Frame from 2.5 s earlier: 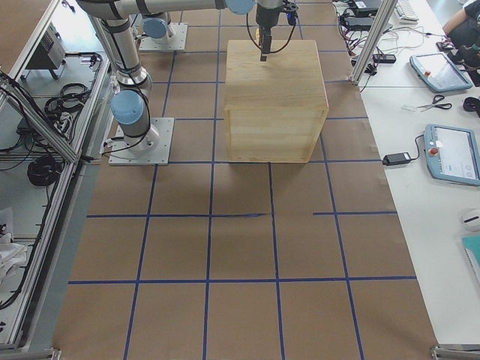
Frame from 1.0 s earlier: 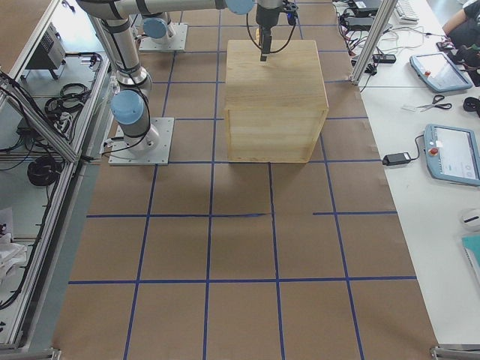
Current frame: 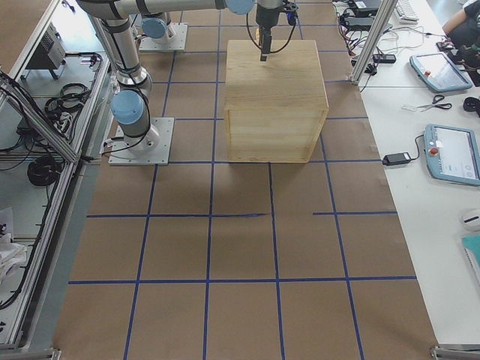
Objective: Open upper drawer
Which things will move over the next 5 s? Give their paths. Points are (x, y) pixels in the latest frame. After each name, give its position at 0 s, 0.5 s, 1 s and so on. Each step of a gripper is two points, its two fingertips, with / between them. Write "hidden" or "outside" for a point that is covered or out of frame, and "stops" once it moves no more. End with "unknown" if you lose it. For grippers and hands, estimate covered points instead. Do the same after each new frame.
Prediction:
robot's left gripper: outside outside (270, 12)/(273, 19) (273, 30)/(276, 36) (271, 41)/(274, 47) (271, 47)/(273, 53) (270, 50)/(272, 57) (271, 51)/(272, 58) (272, 50)/(273, 57) (273, 48)/(274, 56) (274, 45)/(276, 53)

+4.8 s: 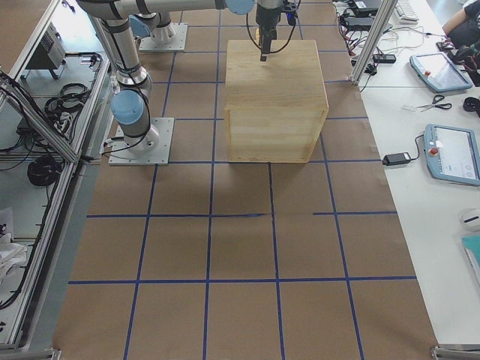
wooden drawer: hidden hidden hidden (271, 61) (271, 58) (271, 54) (271, 50) (271, 48) (271, 45) stops
robot's left gripper: (274, 46)/(275, 54) (275, 43)/(276, 51) (276, 40)/(277, 48) (277, 38)/(278, 46) (277, 36)/(279, 45) (278, 33)/(279, 41) (279, 29)/(280, 37) (279, 27)/(280, 35) (280, 25)/(280, 33) stops

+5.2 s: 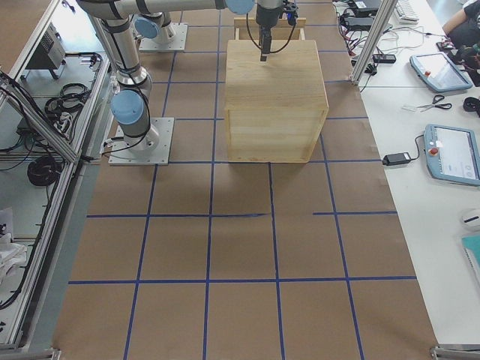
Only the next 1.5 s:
robot's left gripper: (281, 22)/(280, 30) (280, 20)/(279, 28) (277, 4)/(276, 11) outside

